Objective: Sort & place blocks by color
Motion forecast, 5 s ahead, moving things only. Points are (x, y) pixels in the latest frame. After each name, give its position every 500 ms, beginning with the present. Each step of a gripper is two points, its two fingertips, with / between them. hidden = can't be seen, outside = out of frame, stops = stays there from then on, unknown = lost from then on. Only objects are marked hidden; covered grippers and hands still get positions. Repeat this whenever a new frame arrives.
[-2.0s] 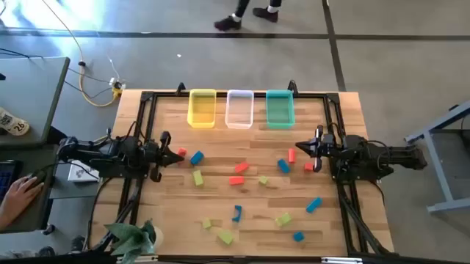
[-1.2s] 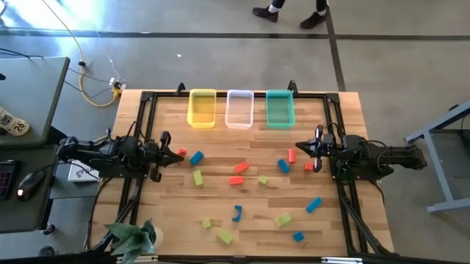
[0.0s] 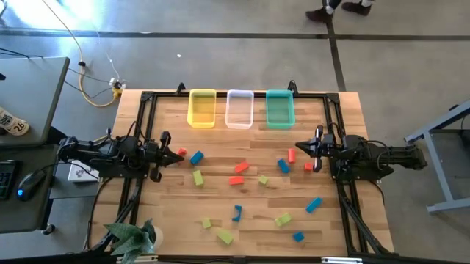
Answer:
robot's left gripper: (184, 160)/(184, 160) (184, 160)/(184, 160) (184, 160)/(184, 160) (184, 160)/(184, 160) (183, 159)/(183, 159) (182, 159)/(182, 159) (183, 148)/(183, 151) (170, 120)/(170, 125) (181, 117)/(183, 121) (192, 127)/(195, 133) (198, 137)/(203, 141)

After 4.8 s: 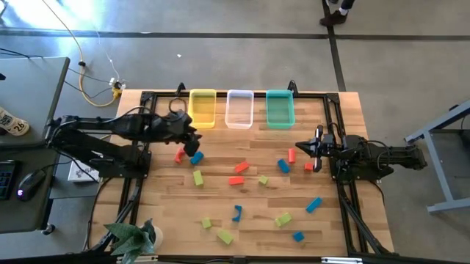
blue block: (196, 158) (196, 158) (196, 158) (196, 158) (196, 158) hidden (208, 123) hidden hidden hidden hidden
robot's left gripper: (197, 131)/(202, 137) (197, 144)/(203, 149) (196, 150)/(202, 154) (195, 151)/(201, 156) (195, 155)/(199, 160) (198, 154)/(200, 158) (209, 131)/(213, 134) (207, 112)/(211, 116) (204, 104)/(208, 107) (204, 110)/(208, 113) (204, 114)/(208, 117)

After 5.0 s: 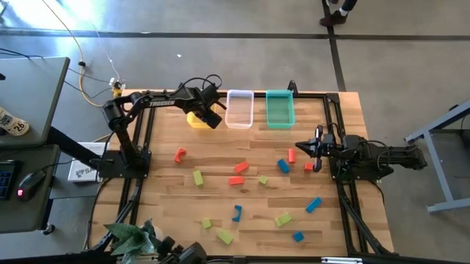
robot's left gripper: (204, 114)/(208, 117) (206, 115)/(209, 118) (206, 112)/(212, 117) (214, 103)/(220, 108) (215, 101)/(221, 106) (208, 95)/(214, 101) (198, 95)/(204, 101) stops
robot's right gripper: (295, 144)/(295, 144) (295, 144)/(295, 144) (296, 142)/(296, 142) (302, 135)/(302, 135) (318, 124)/(318, 124) (328, 119)/(327, 119) (303, 131)/(302, 128) (282, 151)/(282, 147) (270, 174)/(272, 170) (259, 186)/(262, 182) (257, 184)/(260, 178)

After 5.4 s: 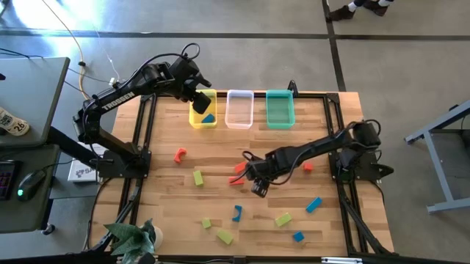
robot's left gripper: (199, 96)/(205, 101) (199, 96)/(205, 101) (199, 96)/(206, 102) (199, 96)/(206, 101) (204, 103)/(210, 109) (203, 111)/(209, 117) (204, 114)/(210, 120) (205, 116)/(211, 123) (203, 115)/(210, 122) (213, 117)/(220, 125) (232, 136)/(237, 146)
robot's right gripper: (258, 182)/(262, 173) (259, 183)/(264, 175) (262, 181)/(265, 176) (264, 165)/(266, 161) (268, 122)/(272, 118) (273, 106)/(276, 102) (274, 113)/(277, 110) (274, 114)/(280, 108) (277, 111)/(282, 105) (279, 104)/(286, 100) (282, 98)/(289, 95)

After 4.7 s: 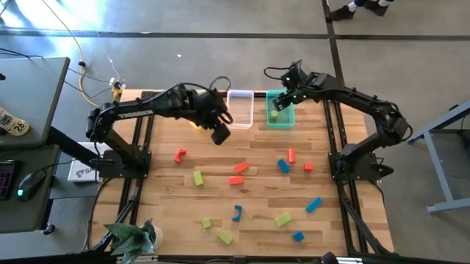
red block: (242, 167) (242, 167) hidden hidden (244, 166) (246, 148) (249, 130) (248, 119) (245, 110) (242, 100) hidden
robot's left gripper: (221, 124)/(228, 133) (235, 145)/(240, 154) (240, 157)/(244, 167) (239, 159)/(243, 169) (238, 162)/(241, 171) (239, 161)/(240, 165) (245, 135)/(247, 139) (239, 109)/(242, 113) (237, 103)/(240, 107) stops
robot's right gripper: (280, 100)/(288, 97) (282, 98)/(289, 95) (282, 98)/(290, 96) (282, 99)/(290, 96) (280, 100)/(288, 98) (274, 112)/(280, 109) (280, 123)/(287, 119) (285, 145)/(293, 142) (298, 179)/(306, 176) (311, 199)/(318, 194) (314, 203)/(315, 194)

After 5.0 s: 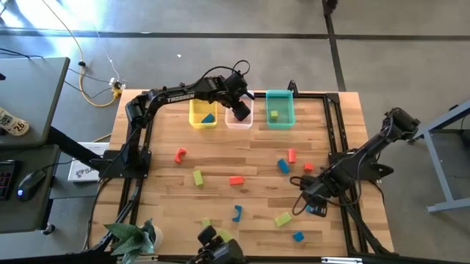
long blue block: (314, 205) hidden hidden hidden (306, 202) (294, 190) (283, 168) hidden hidden hidden hidden
robot's left gripper: (237, 102)/(241, 108) (241, 111)/(246, 116) (243, 114)/(247, 119) (243, 114)/(247, 119) (243, 114)/(247, 119) (246, 121)/(250, 126) (251, 130)/(255, 135) (263, 133)/(267, 135) (269, 131)/(273, 132) stops
robot's right gripper: (314, 203)/(315, 194) (313, 207)/(311, 198) (319, 207)/(316, 198) (319, 206)/(316, 198) (316, 206)/(315, 202) (298, 196)/(299, 193) (283, 174)/(284, 171) (285, 148)/(286, 144) (283, 138)/(284, 135) (279, 134)/(280, 131) (278, 133)/(280, 130)

